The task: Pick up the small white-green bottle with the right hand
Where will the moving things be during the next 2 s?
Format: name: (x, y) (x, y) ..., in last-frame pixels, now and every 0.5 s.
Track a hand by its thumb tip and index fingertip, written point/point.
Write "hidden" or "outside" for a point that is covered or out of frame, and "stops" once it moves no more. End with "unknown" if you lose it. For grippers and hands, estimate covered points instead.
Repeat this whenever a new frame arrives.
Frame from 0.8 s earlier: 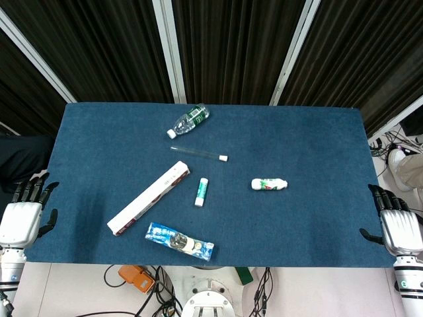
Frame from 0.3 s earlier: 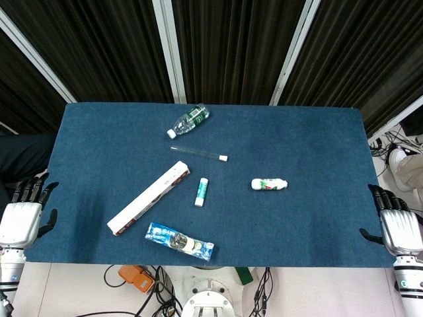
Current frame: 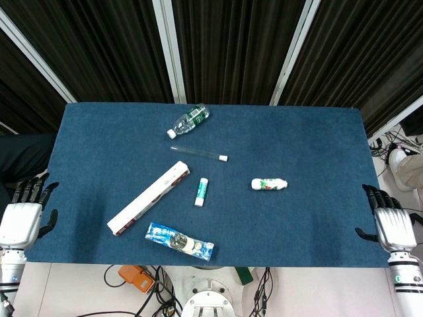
small white-green bottle: (269, 184) (269, 184) (269, 184) (267, 183) (264, 169)
left hand: (55, 211)/(57, 184) (51, 210)/(53, 183) (49, 210)/(52, 182) stops
right hand: (356, 229)/(364, 186) (319, 211)/(313, 173) (289, 200)/(280, 169) (270, 192)/(263, 172) (262, 176)/(259, 162)

